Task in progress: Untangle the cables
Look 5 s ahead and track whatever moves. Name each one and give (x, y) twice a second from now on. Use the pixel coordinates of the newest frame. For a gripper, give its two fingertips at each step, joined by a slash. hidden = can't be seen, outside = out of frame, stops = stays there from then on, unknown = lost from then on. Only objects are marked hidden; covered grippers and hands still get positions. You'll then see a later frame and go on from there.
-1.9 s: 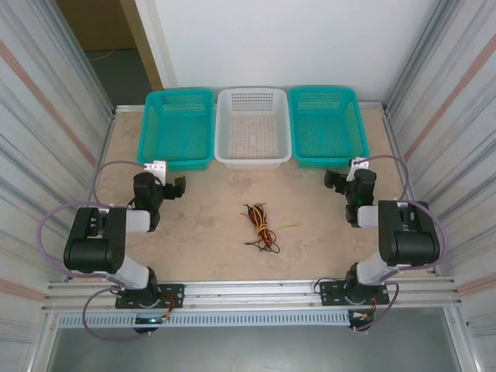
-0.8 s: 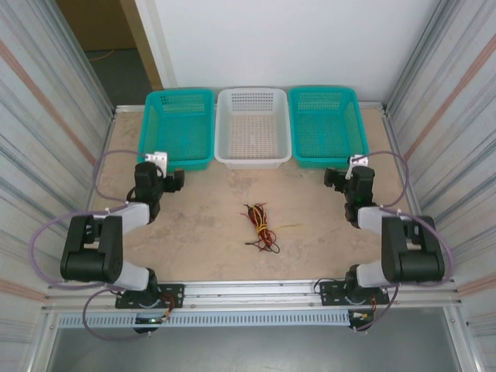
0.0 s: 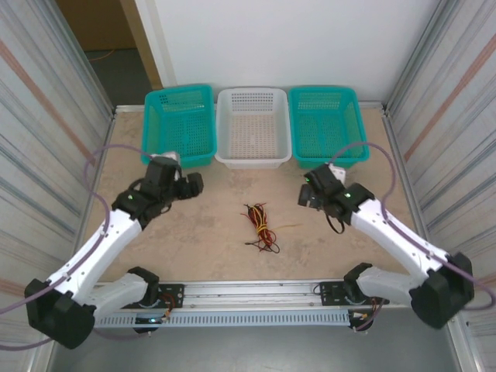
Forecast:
tangled multicoloured cable bundle: (262, 229) (262, 229) (262, 229) (262, 229) (262, 229) (262, 229) (262, 229) (262, 229) (263, 224) (271, 203) (264, 197)
yellow cable: (263, 224) (263, 224) (263, 224) (263, 224) (263, 224) (263, 224) (263, 224) (263, 224) hidden (269, 195) (260, 191)
black cable: (263, 230) (263, 230) (263, 230) (263, 230) (263, 230) (263, 230) (263, 230) (263, 230) (264, 226) (273, 207) (267, 202)
robot's left gripper: (174, 184)/(197, 180) (176, 149)/(195, 141) (154, 158)/(172, 150) (158, 153)/(176, 148) (165, 144)/(185, 140) (178, 151)/(195, 147) (178, 154)/(196, 151) (180, 146)/(200, 145) (179, 150)/(200, 147) (211, 187)/(229, 181) (243, 184)/(256, 176)
robot's right gripper: (308, 195)/(338, 201) (283, 185)/(312, 187) (277, 190)/(306, 191) (277, 190)/(307, 192) (269, 208)/(296, 206) (268, 213)/(295, 210) (268, 213)/(295, 210) (258, 230)/(283, 225) (261, 235)/(272, 232) (269, 211)/(274, 209) (258, 196)/(261, 195)

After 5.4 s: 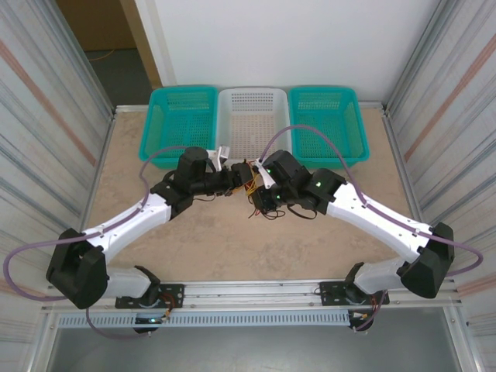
tangled multicoloured cable bundle: (257, 192) (252, 189) (236, 168) (233, 160) (234, 156) (235, 153) (237, 146) (240, 127) (232, 136) (239, 149) (244, 141)
yellow cable: (253, 187) (248, 184) (231, 162) (230, 156) (233, 154) (236, 152) (237, 146) (242, 129) (238, 139) (246, 145) (248, 136)
black cable: (261, 198) (255, 194) (240, 172) (237, 166) (238, 165) (239, 164) (240, 156) (243, 134) (238, 142) (245, 156) (250, 150)
robot's left gripper: (248, 182)/(256, 175) (251, 180)/(253, 177) (228, 157)/(230, 154) (229, 140)/(229, 139) (234, 138)/(233, 139) (234, 137)/(233, 138) (235, 134)/(234, 134) (233, 101)/(234, 101) (219, 113)/(223, 114) (231, 133)/(234, 134) (246, 129)/(247, 131)
robot's right gripper: (255, 199)/(258, 198) (253, 201)/(258, 198) (284, 160)/(311, 155) (270, 145)/(285, 151) (260, 142)/(265, 149) (263, 147)/(264, 148) (266, 144)/(267, 145) (251, 154)/(251, 154) (264, 155)/(265, 156) (292, 106)/(292, 107) (271, 110)/(271, 110)

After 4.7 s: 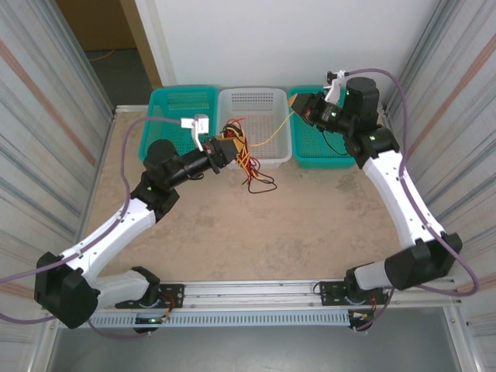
tangled multicoloured cable bundle: (245, 155) (244, 132) (219, 111) (215, 126) (210, 137) (207, 151) (199, 158) (232, 192) (263, 206) (273, 204) (273, 203)
yellow cable: (253, 146) (246, 130) (224, 130) (239, 135) (253, 139) (266, 143) (295, 139) (314, 137) (315, 141) (292, 156) (262, 160)
black cable: (250, 164) (250, 142) (227, 117) (221, 131) (217, 142) (214, 156) (207, 163) (238, 200) (268, 212) (279, 209) (279, 209)
robot's left gripper: (241, 140)/(243, 141) (239, 115)/(240, 116) (209, 96)/(212, 96) (201, 114)/(205, 113) (200, 124)/(203, 124) (197, 139)/(199, 139) (186, 148)/(189, 147) (213, 174)/(216, 174) (251, 188)/(269, 191) (220, 160)/(242, 173) (247, 162)/(256, 178)
robot's right gripper: (291, 101)/(291, 101) (252, 128)/(252, 128) (239, 176)/(239, 176) (298, 136)/(298, 136) (327, 117)/(327, 118) (340, 116)/(340, 116) (382, 126)/(382, 126) (394, 121)/(395, 121) (388, 124)/(388, 124) (354, 123)/(355, 123) (303, 121)/(303, 122)

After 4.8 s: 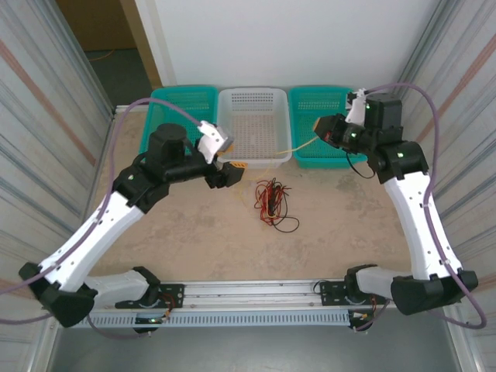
yellow cable: (267, 164) (255, 154) (253, 152) (250, 150) (245, 155) (240, 156) (243, 154) (204, 116) (175, 103) (168, 88) (174, 87)
robot's left gripper: (234, 149)/(247, 167) (249, 169)/(254, 179) (251, 174)/(254, 178) (249, 174)/(252, 178) (224, 148)/(236, 166) (243, 159)/(249, 170) (250, 165)/(250, 165) (216, 135)/(217, 135) (169, 105)/(169, 105) (165, 92)/(166, 92) (169, 89)/(169, 89)
robot's right gripper: (316, 125)/(317, 126) (299, 114)/(300, 114) (298, 113)/(299, 114) (298, 113)/(298, 113) (297, 116)/(298, 116) (294, 116)/(294, 117) (293, 114)/(293, 115) (310, 117)/(327, 131) (292, 148)/(311, 159) (282, 153)/(301, 162) (279, 153)/(297, 162)

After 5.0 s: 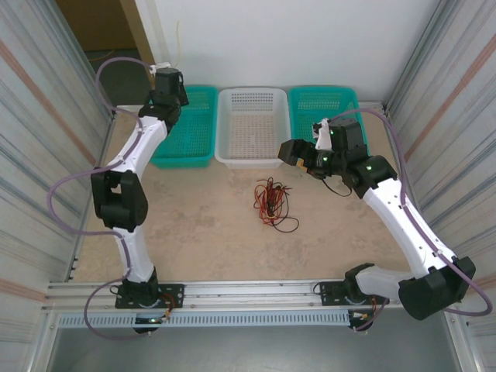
tangled multicoloured cable bundle: (273, 203) (273, 203) (273, 203) (273, 203) (273, 203) (271, 203) (260, 212) (253, 219) (261, 219) stops
yellow cable: (174, 87) (184, 115) (190, 118) (197, 120) (203, 123) stops
black cable: (279, 209) (279, 209) (279, 209) (279, 209) (279, 209) (278, 209) (265, 210) (259, 204) (270, 196) (278, 185) (279, 182)
robot's left gripper: (169, 90)/(169, 90) (173, 114)/(179, 113) (172, 118)/(189, 116) (219, 138)/(233, 142) (235, 193)/(244, 195) (235, 191)/(244, 192) (252, 187)/(262, 188) (253, 187)/(266, 189) (265, 179)/(277, 183) (271, 179)/(283, 183) (256, 156)/(269, 163)
robot's right gripper: (279, 153)/(298, 162) (280, 155)/(299, 164) (295, 165)/(321, 176) (295, 187)/(320, 195) (281, 199)/(292, 202) (282, 202)/(282, 202) (270, 172)/(271, 172) (287, 145)/(287, 145) (290, 125)/(291, 125) (303, 103)/(304, 103) (308, 97)/(309, 97)

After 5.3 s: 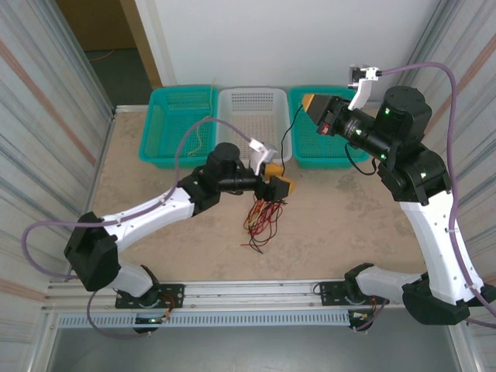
tangled multicoloured cable bundle: (263, 219) (263, 219) (266, 200) (259, 197) (257, 197) (253, 198) stops
black cable: (278, 182) (277, 180) (264, 172) (262, 157) (259, 146) (234, 124) (236, 114) (257, 137) stops
robot's left gripper: (284, 172)/(294, 185) (289, 170)/(289, 171) (269, 135)/(269, 135) (268, 134)/(268, 134) (266, 134)/(266, 134) (240, 107)/(240, 107) (245, 96)/(245, 96) (252, 116)/(271, 119) (238, 145)/(254, 150) (232, 187)/(246, 190) (232, 187)/(246, 189)
robot's right gripper: (308, 97)/(308, 97) (310, 101)/(311, 101) (311, 121)/(329, 131) (265, 173)/(282, 179) (256, 182)/(273, 186) (259, 206)/(275, 210) (286, 189)/(304, 196) (289, 189)/(308, 196) (282, 184)/(297, 190) (278, 179)/(287, 182) (281, 177)/(282, 177)

